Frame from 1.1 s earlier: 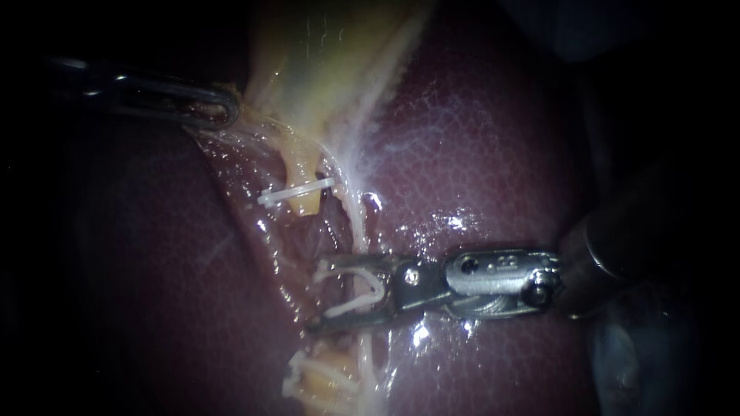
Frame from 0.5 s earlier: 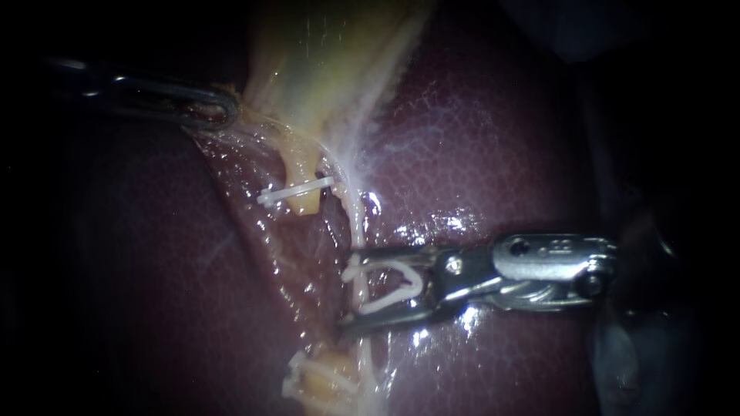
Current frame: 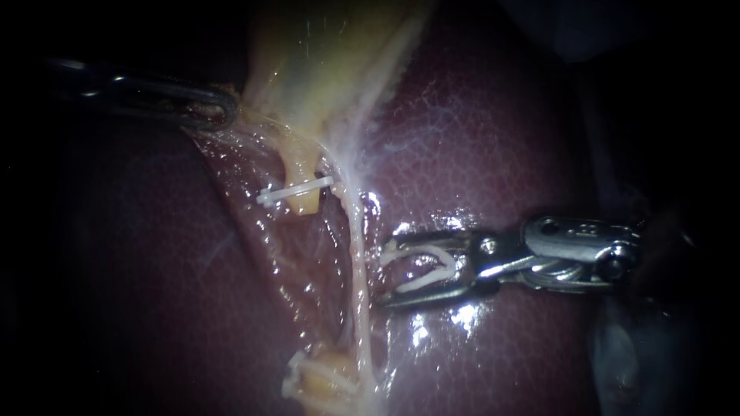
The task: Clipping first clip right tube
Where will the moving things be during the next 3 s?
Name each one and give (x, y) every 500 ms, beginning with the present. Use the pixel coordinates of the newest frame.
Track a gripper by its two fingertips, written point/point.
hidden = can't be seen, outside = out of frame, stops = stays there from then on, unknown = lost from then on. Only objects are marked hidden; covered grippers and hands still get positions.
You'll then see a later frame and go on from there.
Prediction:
white surgical clip: (419, 267) (384, 276) (376, 296) (369, 316) (361, 334) (353, 346) (345, 357)
right gripper: (385, 243)/(376, 304) (351, 254)/(346, 312) (341, 277)/(340, 336) (331, 300)/(334, 359) (320, 322)/(327, 379) (309, 344)/(316, 382) (298, 365)/(304, 386)

